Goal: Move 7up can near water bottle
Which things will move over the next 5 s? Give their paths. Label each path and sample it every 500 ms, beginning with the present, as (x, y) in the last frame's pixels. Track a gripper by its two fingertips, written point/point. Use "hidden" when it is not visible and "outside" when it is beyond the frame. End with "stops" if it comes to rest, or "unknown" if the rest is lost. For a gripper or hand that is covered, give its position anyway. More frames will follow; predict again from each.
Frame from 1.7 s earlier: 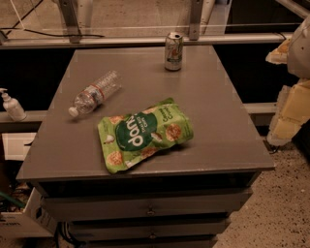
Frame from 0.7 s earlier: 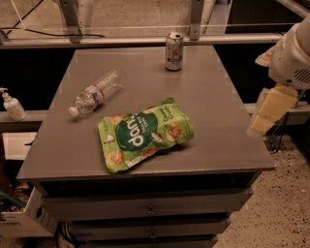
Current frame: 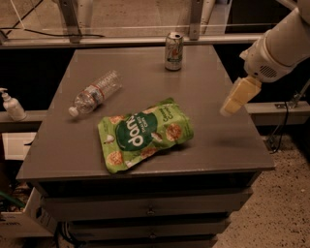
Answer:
robot gripper: (224, 112)/(241, 56) (215, 106)/(234, 54) (205, 100)/(228, 51) (194, 92)/(219, 48) (183, 83)/(207, 45) (175, 77)/(198, 44) (171, 73)/(191, 44) (167, 68)/(184, 43) (164, 62)/(177, 41) (165, 60)/(175, 44) (166, 59)/(173, 48)

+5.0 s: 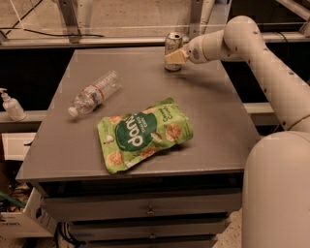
7up can: (173, 52) (173, 54) (172, 56) (176, 46) (171, 41) (156, 51) (141, 62) (126, 67) (118, 73) (117, 79) (118, 82)
robot gripper: (166, 59)/(173, 48) (165, 62)/(173, 50) (165, 64)/(172, 52) (167, 57)/(176, 44) (162, 53)/(171, 39) (148, 63)/(156, 49) (134, 74)/(141, 58) (119, 80)/(126, 63) (113, 86)/(119, 70) (111, 92)/(117, 76) (112, 94)/(117, 79)

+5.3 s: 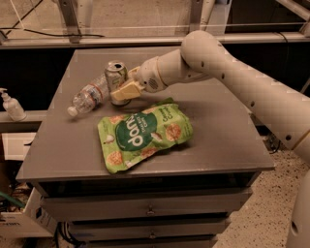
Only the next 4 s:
robot gripper: (112, 95)/(118, 80) (112, 95)/(118, 80) (113, 95)/(119, 80) (114, 98)/(121, 79) (118, 106)/(124, 76) (123, 107)/(138, 72) (137, 100)/(156, 65) (158, 86)/(182, 54) (182, 71)/(207, 42)

